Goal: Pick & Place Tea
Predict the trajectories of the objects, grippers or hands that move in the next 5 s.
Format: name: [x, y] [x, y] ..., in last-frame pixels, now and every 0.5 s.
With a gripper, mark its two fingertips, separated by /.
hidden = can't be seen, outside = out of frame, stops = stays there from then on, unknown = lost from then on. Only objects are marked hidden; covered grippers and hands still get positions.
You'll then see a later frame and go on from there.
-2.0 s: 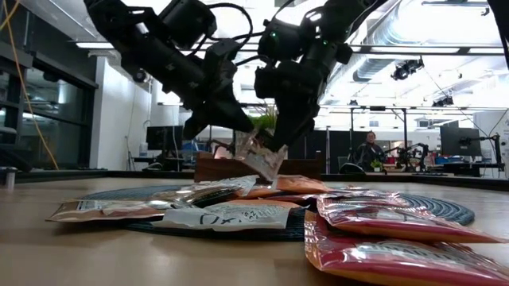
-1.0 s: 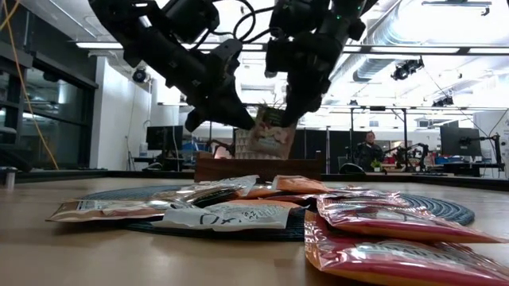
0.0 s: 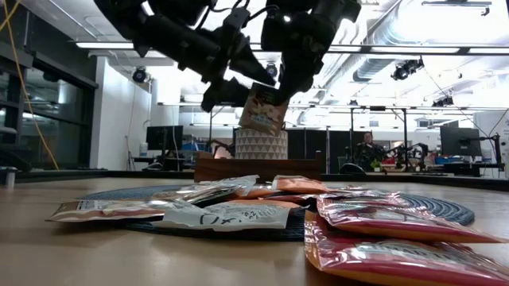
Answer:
peach tea packet: [265, 110] [265, 111] [264, 114] [252, 121] [236, 125] [227, 129] [226, 139] [224, 149] [224, 156] hidden hidden
robot's left gripper: [266, 99]/[276, 82] [268, 94]/[269, 92] [267, 95]/[267, 95] [252, 106]/[252, 106] [235, 112]/[235, 112] [230, 115]/[230, 115] [230, 127]/[230, 127] [228, 136]/[228, 136] [227, 143]/[228, 141] [229, 131]/[233, 123] [238, 123]/[239, 114]
robot's right gripper: [276, 103]/[276, 103] [278, 104]/[278, 104] [278, 104]/[278, 104] [299, 94]/[298, 99] [312, 86]/[312, 92] [307, 84]/[309, 90] [304, 81]/[308, 88] [302, 80]/[305, 87] [301, 79]/[305, 87] [294, 76]/[297, 84] [289, 106]/[291, 112]

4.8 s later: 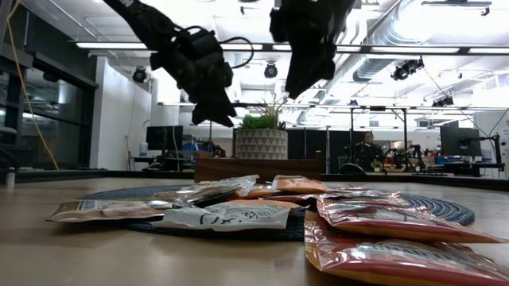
robot's left gripper: [232, 124]/[235, 115] [239, 128]/[241, 125] [249, 129]/[249, 129] [259, 162]/[259, 162] [257, 173]/[257, 173] [256, 175]/[256, 175] [255, 182]/[255, 182] [254, 187]/[254, 187] stops
robot's right gripper: [288, 94]/[291, 100] [318, 140]/[321, 144] [317, 146]/[321, 153] [304, 143]/[312, 149] [303, 149]/[315, 156] [302, 149]/[314, 156] [300, 163]/[314, 170] [291, 166]/[309, 176] [278, 178]/[297, 190] [284, 182]/[290, 186] [287, 184]/[287, 184]

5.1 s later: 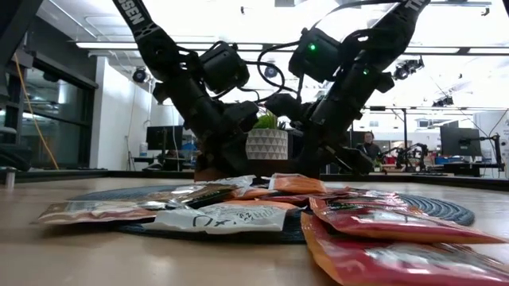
peach tea packet: hidden [276, 175] [279, 166] [271, 141] [275, 117] [277, 112] [278, 112] [272, 109] [265, 105] [262, 102] [261, 101]
robot's left gripper: [251, 187]/[251, 187] [247, 176]/[247, 176] [249, 158]/[249, 158] [244, 123]/[244, 123] [248, 111]/[252, 100] [255, 105]/[262, 88] [254, 106]/[262, 91] [254, 106]/[262, 90] [257, 102]/[262, 86] [260, 96]/[263, 78] [263, 86]/[264, 81]
robot's right gripper: [286, 183]/[286, 183] [282, 177]/[282, 177] [286, 158]/[286, 158] [284, 132]/[284, 132] [282, 100]/[282, 100] [287, 103]/[287, 103] [287, 103]/[287, 103] [278, 98]/[278, 98] [276, 96]/[276, 96] [270, 92]/[270, 92] [270, 92]/[270, 92]

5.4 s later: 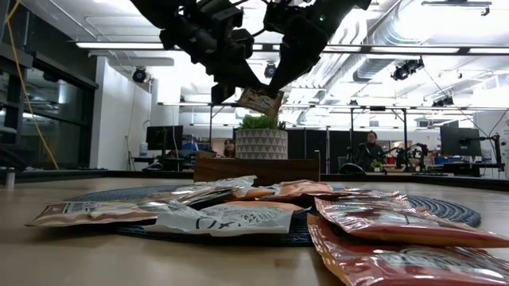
peach tea packet: [261, 101] [261, 102] [255, 112] [240, 129] [226, 136] [227, 145] [226, 156] [226, 158] hidden hidden hidden
robot's left gripper: [259, 87]/[259, 87] [259, 88]/[259, 88] [258, 91]/[258, 91] [237, 118]/[237, 118] [227, 119]/[227, 119] [229, 130]/[229, 130] [229, 140]/[229, 140] [226, 144]/[226, 143] [224, 146]/[224, 145] [215, 115]/[215, 113] [197, 90]/[197, 85]
robot's right gripper: [269, 92]/[269, 92] [270, 92]/[270, 92] [271, 86]/[272, 88] [306, 73]/[309, 76] [315, 76]/[319, 80] [312, 75]/[319, 80] [312, 74]/[320, 80] [312, 74]/[320, 80] [312, 73]/[319, 80] [311, 72]/[316, 78] [296, 61]/[300, 71]

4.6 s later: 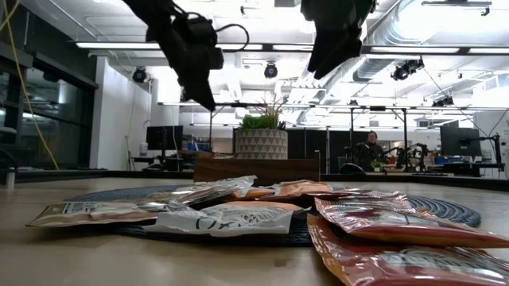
white Tazo tea packet: [224, 218] [224, 218] [224, 218] [224, 218] [224, 218] [224, 218] [224, 218] [224, 218] [227, 219] [233, 219] [239, 220]
red tea packet: [402, 225] [402, 225] [402, 225] [402, 225] [402, 225] [402, 225] [402, 225] [402, 225] [405, 225] [410, 225] [416, 226]
robot's left gripper: [212, 109]/[213, 106] [192, 89]/[192, 84] [151, 115]/[149, 107] [150, 133]/[148, 125] [167, 161]/[168, 150] [171, 155]/[170, 144] [164, 169]/[162, 162] [169, 163]/[166, 156] [177, 169]/[174, 162] [170, 181]/[166, 175] [167, 211]/[163, 207]
robot's right gripper: [310, 70]/[315, 78] [293, 64]/[297, 74] [272, 74]/[278, 90] [247, 103]/[257, 125] [231, 123]/[241, 143] [227, 122]/[243, 144] [228, 111]/[257, 144] [228, 94]/[269, 133] [198, 132]/[246, 176] [199, 135]/[245, 178] [201, 138]/[248, 181]

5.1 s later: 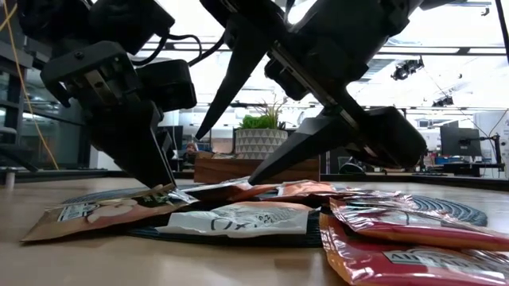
peach tea packet: [191, 195] [190, 195] [188, 193] [185, 191] [184, 185] [184, 178] [194, 148] [235, 93] [226, 73] stops
peach tea packet: [107, 212] [105, 211] [103, 211] [98, 209] [92, 212] [82, 218] [79, 220] stops
red tea packet: [422, 259] [422, 259] [422, 259] [422, 259] [426, 262] [434, 267] stops
robot's left gripper: [166, 212]/[162, 208] [165, 214]/[161, 210] [164, 215]/[160, 211] [164, 213]/[161, 209] [163, 214]/[159, 209] [162, 212]/[158, 207] [171, 175]/[168, 167] [191, 122]/[191, 114] [203, 52]/[205, 48] [189, 64]/[191, 68] [197, 74]/[198, 86]
robot's right gripper: [201, 138]/[248, 181] [190, 151]/[234, 192] [194, 154]/[230, 187] [197, 160]/[225, 184] [205, 167]/[214, 175] [197, 158]/[197, 158] [209, 117]/[210, 117] [261, 72]/[261, 72] [229, 63]/[229, 63] [231, 54]/[231, 54] [229, 56]/[229, 56]

